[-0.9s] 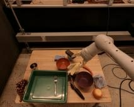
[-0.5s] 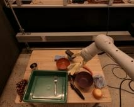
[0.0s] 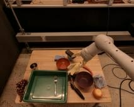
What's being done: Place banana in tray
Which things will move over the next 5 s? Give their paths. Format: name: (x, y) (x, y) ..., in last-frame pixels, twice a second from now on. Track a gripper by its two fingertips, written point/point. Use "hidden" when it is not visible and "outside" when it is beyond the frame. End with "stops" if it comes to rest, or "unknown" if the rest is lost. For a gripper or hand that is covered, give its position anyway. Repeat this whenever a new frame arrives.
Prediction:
robot's right gripper: (80, 67)/(72, 57) (80, 67)/(72, 57) (80, 67)/(72, 57) (80, 67)/(72, 57) (80, 67)/(72, 57) (80, 67)/(72, 57) (78, 66)/(70, 57) (76, 66)/(68, 57) (77, 67)/(69, 58) (78, 71)/(70, 62) (78, 71)/(70, 62)

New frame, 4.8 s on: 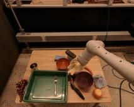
peeled yellow banana: (75, 68) (75, 68) (75, 68) (74, 68) (74, 67) (75, 64) (71, 61) (54, 64) (44, 68) (41, 72) (34, 87)
robot's right gripper: (78, 72)/(70, 63) (78, 71)/(70, 62) (77, 70)/(69, 62) (76, 71)/(69, 63) (73, 68)/(71, 66) (75, 65)/(74, 64) (72, 62)/(72, 61) (57, 63)/(56, 62) (47, 66)/(46, 65) (44, 70)/(43, 70) (36, 83)/(35, 83)

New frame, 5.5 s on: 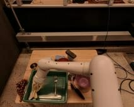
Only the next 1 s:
peeled yellow banana: (34, 93) (38, 92) (40, 90)
robot's right gripper: (39, 92)/(29, 89) (43, 90)/(29, 85) (44, 87)/(29, 82)

